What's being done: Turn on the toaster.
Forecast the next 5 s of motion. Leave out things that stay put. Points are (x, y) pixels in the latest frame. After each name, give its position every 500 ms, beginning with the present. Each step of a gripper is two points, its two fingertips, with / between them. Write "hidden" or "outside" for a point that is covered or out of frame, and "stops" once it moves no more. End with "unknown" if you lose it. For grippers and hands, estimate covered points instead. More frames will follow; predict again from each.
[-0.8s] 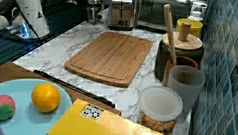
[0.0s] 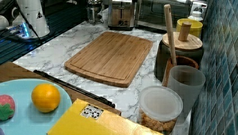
black toaster lever: (121, 8) (121, 8) (121, 8) (121, 8) (121, 8) (121, 8) (121, 11) (121, 15) (121, 16) stops
robot gripper: outside outside outside outside outside (120, 5)/(122, 5) (121, 10)/(123, 10) (121, 13)/(123, 13) (121, 14)/(123, 15) stops

